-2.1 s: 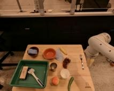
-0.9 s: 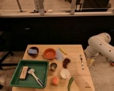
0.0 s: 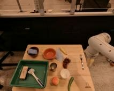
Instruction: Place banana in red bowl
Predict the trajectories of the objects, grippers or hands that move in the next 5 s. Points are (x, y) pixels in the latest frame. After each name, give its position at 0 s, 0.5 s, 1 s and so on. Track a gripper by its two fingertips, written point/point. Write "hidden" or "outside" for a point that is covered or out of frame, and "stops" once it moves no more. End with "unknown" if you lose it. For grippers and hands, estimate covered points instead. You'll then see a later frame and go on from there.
robot's right gripper: (88, 65)/(85, 53) (88, 65)/(85, 53) (88, 65)/(85, 53) (88, 64)/(86, 52) (84, 61)/(84, 49) (81, 60)/(82, 49) (76, 59)/(77, 48) (73, 58)/(75, 47) (73, 58)/(75, 47) (75, 57)/(78, 47) (73, 58)/(76, 49)

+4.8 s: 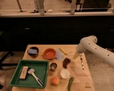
robot's right gripper: (74, 58)/(77, 48) (72, 58)/(75, 49) (71, 58)/(73, 49) (68, 58)/(71, 49) (66, 58)/(68, 49) (65, 56)/(68, 48) (65, 56)/(68, 49) (65, 57)/(68, 49) (65, 57)/(68, 49) (65, 55)/(66, 51) (66, 52)/(66, 52)

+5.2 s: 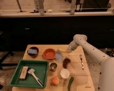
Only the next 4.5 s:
yellow banana: (63, 51) (61, 50) (58, 50) (55, 49) (53, 51) (52, 51) (51, 52) stops
robot's right gripper: (67, 52)/(67, 51) (65, 52)/(65, 51) (63, 51)/(63, 51) (60, 50)/(60, 50) (58, 52)/(58, 51) (55, 53)/(55, 52) (55, 53)/(55, 52) (56, 53)/(55, 52) (56, 54)/(55, 51) (56, 57)/(55, 48)

